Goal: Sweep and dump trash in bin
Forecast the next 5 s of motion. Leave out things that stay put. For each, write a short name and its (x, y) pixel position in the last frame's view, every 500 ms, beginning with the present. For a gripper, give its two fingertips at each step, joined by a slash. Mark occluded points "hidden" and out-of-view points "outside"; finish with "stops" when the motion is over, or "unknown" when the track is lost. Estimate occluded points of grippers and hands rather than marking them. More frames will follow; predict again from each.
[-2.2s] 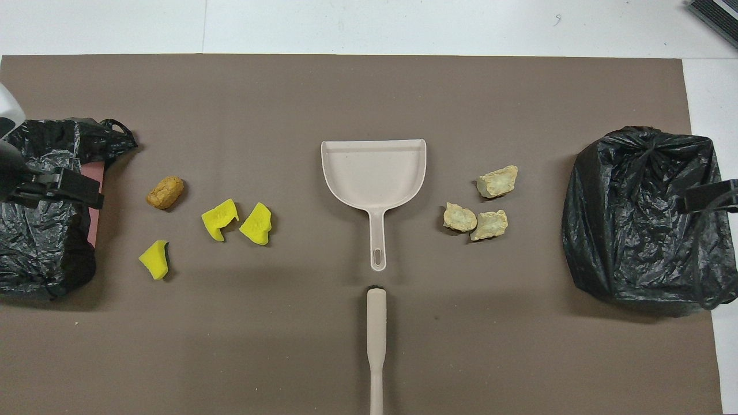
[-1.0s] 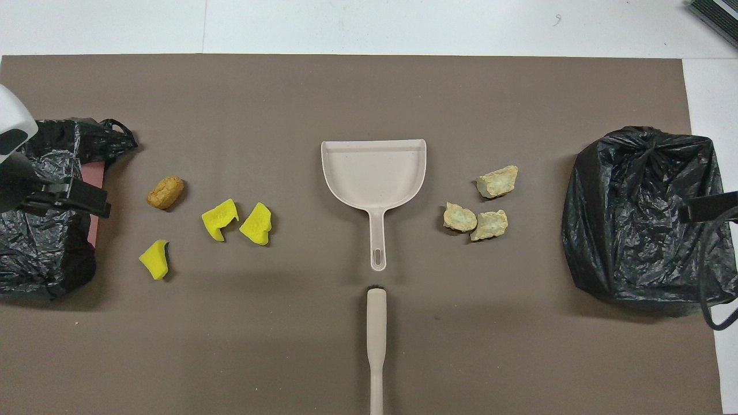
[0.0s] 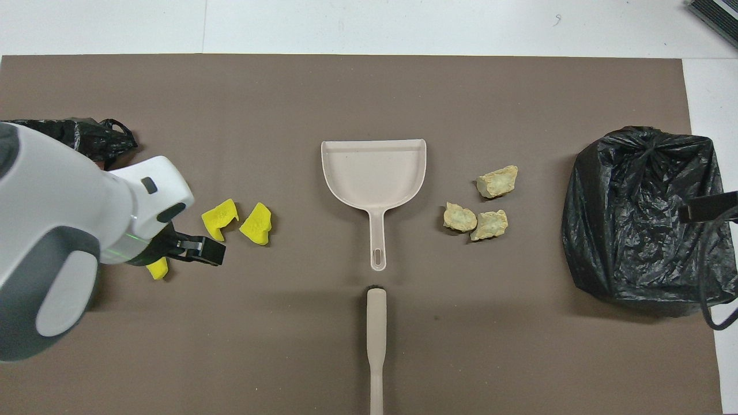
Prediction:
beige hand brush: (376, 355) (376, 355) (376, 355) (376, 355) (376, 355) (370, 355) (335, 345) (273, 317) (219, 313) (181, 310) (160, 300)
robot's left gripper: (213, 257)/(159, 249) (311, 304)/(261, 299) (383, 344)/(337, 342) (400, 374)/(358, 369) (396, 377)/(356, 373) (382, 379)/(370, 379) (347, 368)/(335, 369) (290, 327)/(279, 334) (243, 323)/(233, 332) (206, 323)/(195, 332) (177, 319)/(166, 327)
robot's right gripper: outside/(686, 214) outside/(686, 214) outside/(686, 214) outside/(686, 214) outside/(686, 214) outside/(686, 214) outside/(673, 215) (614, 208)/(553, 214) (474, 209)/(422, 208) (409, 229)/(363, 227) (399, 237)/(361, 236)

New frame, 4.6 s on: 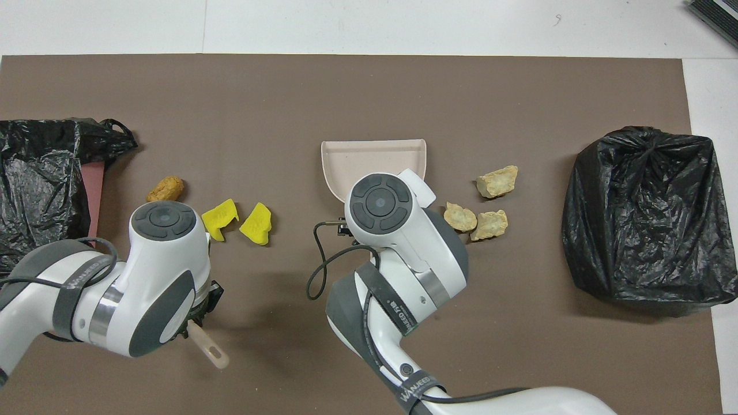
beige dustpan: (375, 187) (375, 187) (367, 172) (376, 190) (365, 221) (346, 239) (343, 238) (343, 237) (343, 237) (343, 237) (354, 228)
beige hand brush: (172, 309) (156, 298) (195, 283) (219, 274) (184, 247) (128, 226) (145, 214) (209, 225) (283, 258) (295, 265) (244, 244)
brown nugget: (165, 193) (165, 193) (165, 193) (165, 193) hidden (165, 193) (176, 190) (236, 200) (310, 228) (324, 234) (335, 223)
yellow sponge piece: hidden hidden (206, 232) (238, 219) (228, 216) (227, 216) (227, 216) (246, 230) (306, 263) (318, 267) (320, 259)
yellow sponge piece: (219, 218) (219, 218) (230, 212) (260, 201) (261, 201) (261, 201) (261, 201) (268, 205) (338, 233) (350, 236) (362, 226)
yellow sponge piece: (257, 224) (257, 224) (257, 224) (271, 224) (271, 224) (271, 224) (271, 224) (276, 225) (338, 259) (347, 262) (356, 252)
robot's left gripper: (196, 323)/(185, 332) (178, 316)/(167, 322) (209, 298)/(197, 303) (233, 291)/(221, 294) (195, 265)/(182, 268) (135, 247)/(122, 249) (151, 234)/(139, 234) (210, 244)/(199, 242) (284, 277)/(274, 275) (302, 286)/(291, 285) (246, 260)/(234, 262)
robot's right gripper: (402, 233)/(358, 231) (395, 238)/(365, 236) (392, 224)/(377, 227) (435, 220)/(426, 232) (425, 229)/(422, 244) (402, 246)/(399, 260) (402, 246)/(398, 260) (402, 246)/(398, 260) (402, 246)/(398, 260) (402, 247)/(398, 261) (410, 242)/(406, 256)

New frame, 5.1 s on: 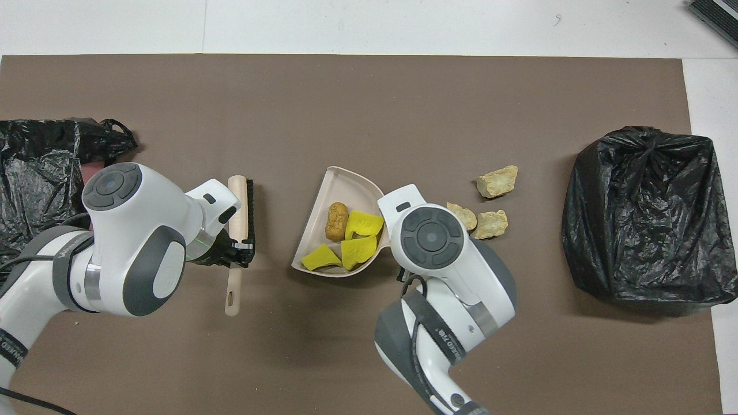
beige dustpan: (355, 227) (458, 190) (596, 190) (714, 223) (714, 239) (718, 238) (725, 236) (726, 239) (733, 231) (727, 227) (626, 192)
beige hand brush: (238, 241) (267, 270) (297, 306) (319, 334) stops
brown nugget: (337, 221) (437, 185) (572, 184) (684, 215) (651, 232) (628, 235) stops
yellow sponge piece: (321, 258) (418, 223) (555, 225) (682, 261) (693, 277) (693, 277) (687, 268) (688, 265) (695, 266) stops
yellow sponge piece: (363, 225) (468, 191) (609, 190) (724, 215) (703, 221) (687, 219) (671, 216) (663, 209) (677, 205) (677, 205) hidden
yellow sponge piece: (357, 251) (460, 220) (602, 221) (723, 248) (722, 248) (720, 240) (708, 235) (697, 239) (689, 240) (680, 236) hidden
robot's left gripper: (245, 261)/(233, 262) (274, 280)/(262, 281) (309, 336)/(297, 338) (329, 349)/(315, 351) (330, 314)/(287, 325) (277, 243)/(233, 256) (210, 198)/(159, 210) (132, 188)/(79, 195) (85, 178)/(21, 182) (81, 195)/(16, 198) (81, 197)/(15, 200)
robot's right gripper: (415, 239)/(410, 253) (512, 209)/(504, 225) (696, 206)/(690, 223) outside outside outside outside outside outside outside outside

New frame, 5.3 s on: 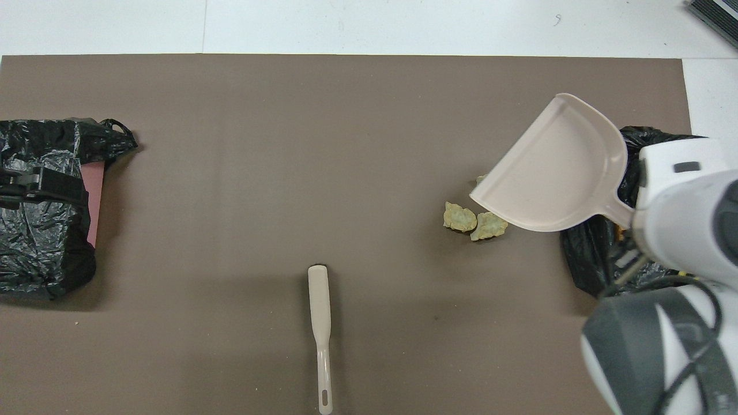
beige dustpan: (565, 171) (439, 158) (354, 143) (330, 148) stops
beige hand brush: (322, 334) (322, 334) (322, 334) (322, 334) (322, 334) (322, 334) (322, 334) (322, 334) (322, 334) (327, 332) (380, 305)
robot's left gripper: (80, 198)/(15, 201) (81, 204)/(16, 205) (82, 206)/(17, 206) (83, 209)/(18, 209) (84, 211)/(19, 210) (82, 211)/(17, 211) (84, 209)/(19, 208) (96, 197)/(34, 195) (157, 178)/(99, 174) (244, 179)/(193, 179) (307, 193)/(261, 194)
robot's right gripper: (646, 218)/(631, 233) (471, 220)/(454, 226) (370, 202)/(354, 203) (341, 200)/(326, 201) (355, 197)/(320, 200) (360, 233)/(314, 239) (351, 326)/(307, 337) (357, 357)/(313, 368) (345, 366)/(312, 376) (336, 364)/(324, 367) (397, 335)/(384, 338)

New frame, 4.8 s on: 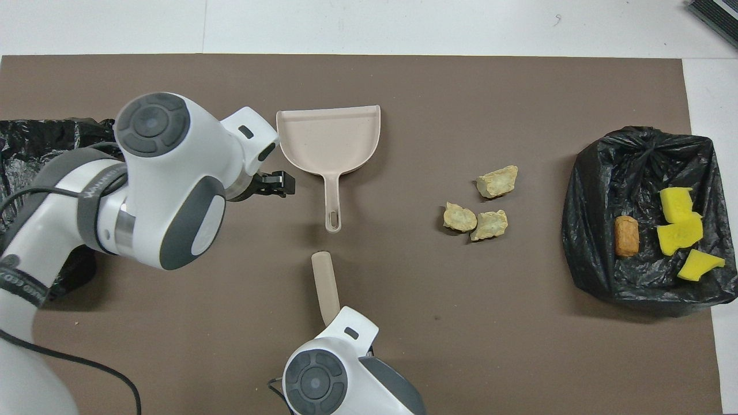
beige dustpan: (330, 152) (330, 152) (330, 152) (329, 151) (317, 150) (286, 145) (258, 165) (254, 211) (296, 242) (316, 244) (331, 243)
beige hand brush: (333, 327) (435, 278) (528, 237) (548, 225) (496, 239) (505, 238) (511, 256) (484, 257) (460, 255) (409, 264) (365, 273)
pale bread chunk: (497, 181) (497, 181) (497, 181) (497, 181) (456, 200) (444, 207) (444, 207) (443, 208) (428, 210) (375, 223) (329, 235)
pale bread chunk: (459, 217) (459, 217) (459, 217) (459, 217) (436, 230) (428, 234) (427, 234) (426, 234) (415, 237) (374, 256) (339, 273)
pale bread chunk: (490, 225) (490, 225) (490, 225) (490, 225) (466, 241) (456, 246) (455, 247) (454, 247) (437, 251) (394, 268) (358, 283)
robot's left gripper: (287, 191)/(240, 192) (324, 192)/(279, 194) (357, 198)/(315, 202) (352, 203)/(325, 205) (330, 202)/(315, 203) (274, 205)/(258, 202) (206, 218)/(194, 208) (183, 244)/(179, 229) (231, 264)/(229, 249) (265, 270)/(263, 255) (272, 269)/(269, 255)
robot's right gripper: (352, 352)/(340, 355) (451, 310)/(437, 312) (546, 261)/(532, 264) (569, 247)/(556, 250) (510, 262)/(498, 266) (511, 265)/(498, 267) (528, 287)/(515, 290) (495, 283)/(482, 285) (470, 281)/(458, 283) (421, 298)/(409, 300) (377, 311)/(364, 313)

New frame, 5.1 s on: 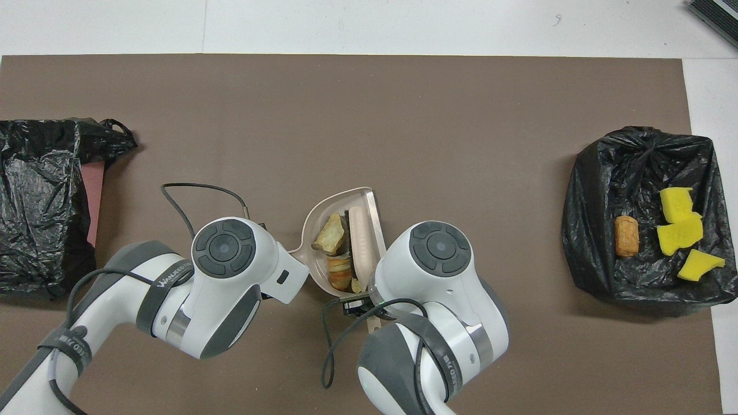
beige dustpan: (331, 243) (316, 234) (282, 214) (231, 195) (149, 196) (58, 209) (8, 207) (2, 196) (2, 198) hidden hidden
beige hand brush: (366, 273) (404, 291) (398, 318) (374, 334) (368, 335) stops
pale bread chunk: (330, 235) (311, 224) (277, 203) (229, 184) (152, 183) (61, 194) (0, 191) hidden (6, 236) (27, 246) (28, 247)
pale bread chunk: (339, 272) (322, 262) (287, 244) (239, 228) (159, 230) (66, 243) (0, 241) hidden (36, 259) (47, 262) (47, 262)
pale bread chunk: (359, 282) (353, 269) (319, 251) (272, 236) (191, 240) (94, 258) (21, 255) (11, 232) (39, 208) (54, 220) (54, 220)
robot's left gripper: (272, 269)/(269, 254) (252, 258)/(249, 244) (213, 238)/(211, 223) (155, 219)/(153, 203) (73, 219)/(73, 202) outside outside outside outside outside outside
robot's right gripper: (379, 311)/(366, 313) (424, 334)/(409, 335) (400, 360)/(386, 361) (385, 369)/(372, 369) (386, 367)/(357, 369) (399, 311)/(354, 311) (431, 259)/(383, 255) (471, 225)/(419, 222) (527, 208)/(469, 205) (624, 202)/(560, 198) outside/(671, 205)

